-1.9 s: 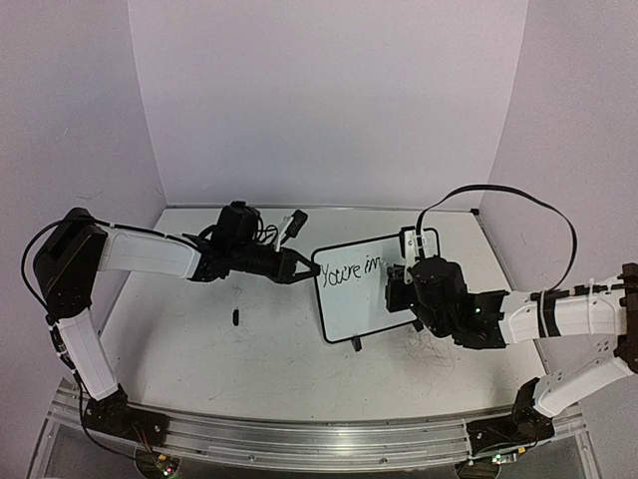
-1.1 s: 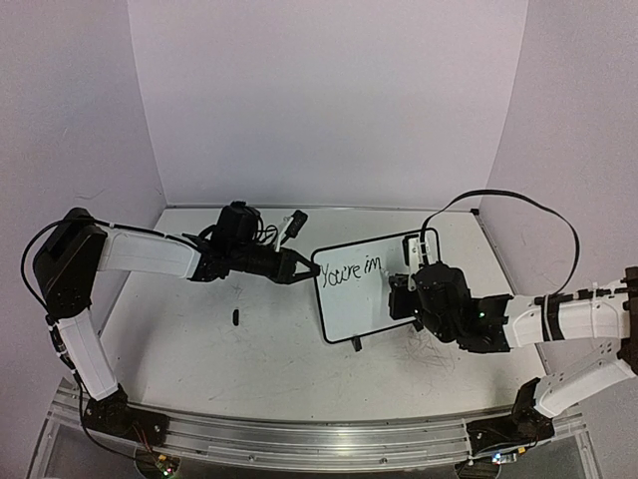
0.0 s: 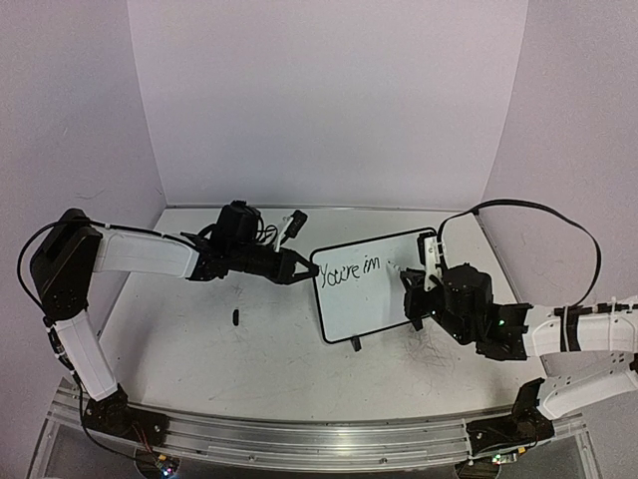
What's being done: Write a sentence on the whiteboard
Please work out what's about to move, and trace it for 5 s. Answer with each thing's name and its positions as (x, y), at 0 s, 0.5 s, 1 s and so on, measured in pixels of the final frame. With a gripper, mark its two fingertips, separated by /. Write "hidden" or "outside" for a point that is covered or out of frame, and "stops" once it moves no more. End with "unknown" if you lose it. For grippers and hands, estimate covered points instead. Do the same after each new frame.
white marker pen: (402, 272) (405, 270) (401, 269) (397, 268) (392, 269) (389, 283) (391, 283) (392, 271) stops
robot's right gripper: (403, 274)/(406, 273) (406, 271)/(409, 270) (396, 268)/(399, 267) (393, 266)/(396, 265) (394, 269)/(397, 268) (391, 284)/(394, 283) (394, 280)/(397, 280) (395, 269)/(397, 269) stops

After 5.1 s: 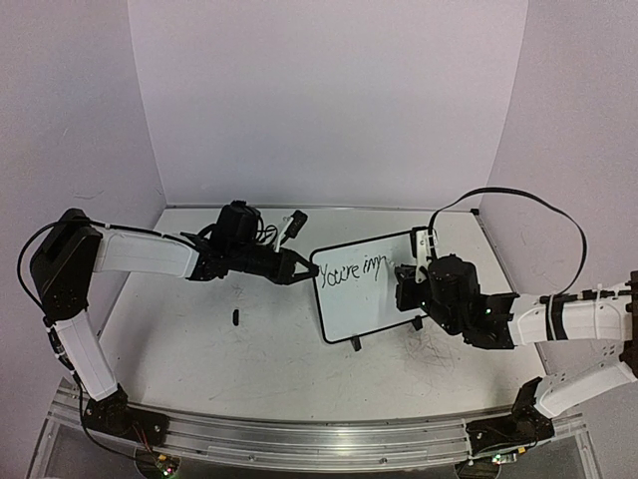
white marker pen: (396, 269) (393, 271) (402, 268) (401, 269) (400, 268) (399, 269) (400, 273) (403, 269) (400, 266) (405, 261) (410, 258)
robot's right gripper: (398, 270)/(401, 269) (395, 272)/(398, 271) (402, 269)/(405, 269) (403, 269)/(406, 269) (402, 268)/(405, 268) (401, 269)/(404, 269) (403, 274)/(405, 273) (404, 270)/(407, 269) (403, 266)/(406, 266) (408, 262)/(410, 261) (409, 262)/(412, 261)

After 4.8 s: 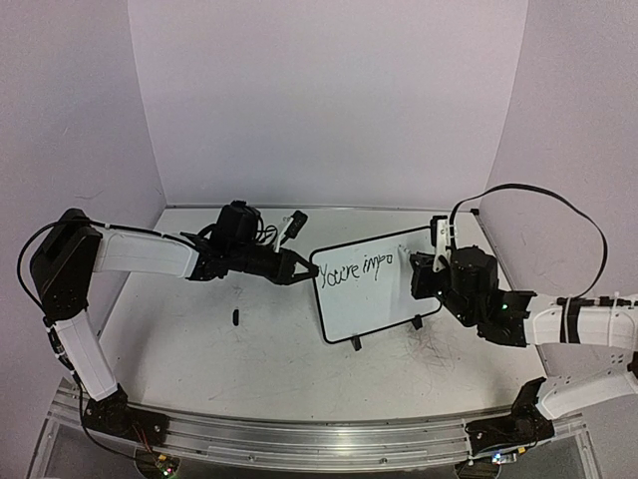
white marker pen: (412, 256) (408, 260) (405, 263) (406, 268) (407, 272) (406, 267) (407, 264) (408, 260) (409, 259) (410, 264) (411, 269)
robot's right gripper: (412, 257)/(415, 257) (408, 262)/(411, 262) (407, 264)/(410, 263) (407, 267)/(410, 267) (408, 273)/(411, 273) (407, 268)/(410, 268) (410, 265)/(413, 264) (413, 260)/(415, 260) (410, 258)/(413, 257) (411, 260)/(414, 260) (413, 269)/(415, 269)

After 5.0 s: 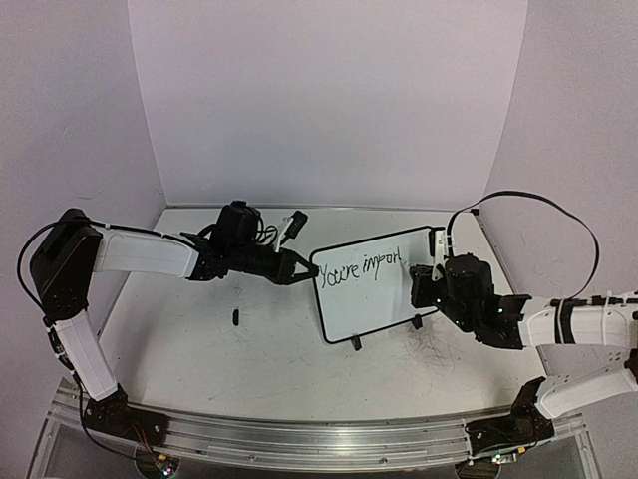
white marker pen: (411, 269) (409, 264) (416, 256) (429, 246) (420, 264) (417, 269) (417, 265) (418, 262) (418, 261) stops
robot's right gripper: (413, 269)/(416, 269) (412, 263)/(415, 263) (409, 261)/(411, 260) (434, 240)/(437, 239) (421, 266)/(424, 265) (418, 269)/(421, 268) (420, 264)/(423, 264) (421, 262)/(424, 261) (419, 261)/(422, 261) (416, 263)/(419, 263) (417, 266)/(419, 266)

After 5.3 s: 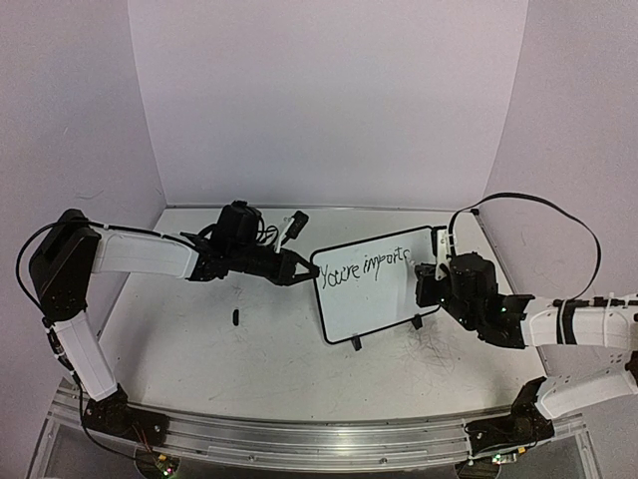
robot's right gripper: (418, 268)/(421, 268) (420, 262)/(423, 262) (419, 260)/(422, 260) (422, 268)/(425, 268) (426, 261)/(428, 261) (423, 258)/(426, 258) (424, 262)/(426, 262) (424, 265)/(426, 265) (423, 260)/(426, 260) (426, 258)/(429, 258) (427, 265)/(430, 265)

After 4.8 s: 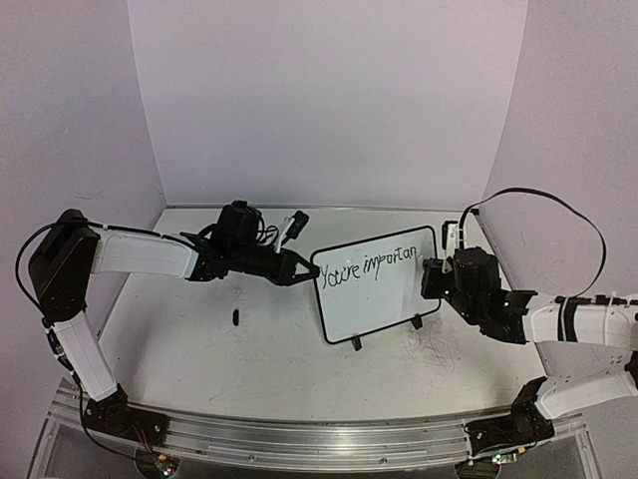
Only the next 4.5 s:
white marker pen: (425, 262) (428, 256) (430, 251) (429, 251) (429, 262) (431, 260) (429, 255) (427, 256) (434, 252) (446, 246)
robot's right gripper: (426, 262)/(429, 262) (432, 259)/(434, 259) (431, 248)/(434, 248) (430, 250)/(433, 250) (430, 262)/(433, 262) (435, 258)/(438, 258) (429, 255)/(432, 255) (428, 256)/(431, 256) (438, 251)/(441, 252) (438, 255)/(441, 255)

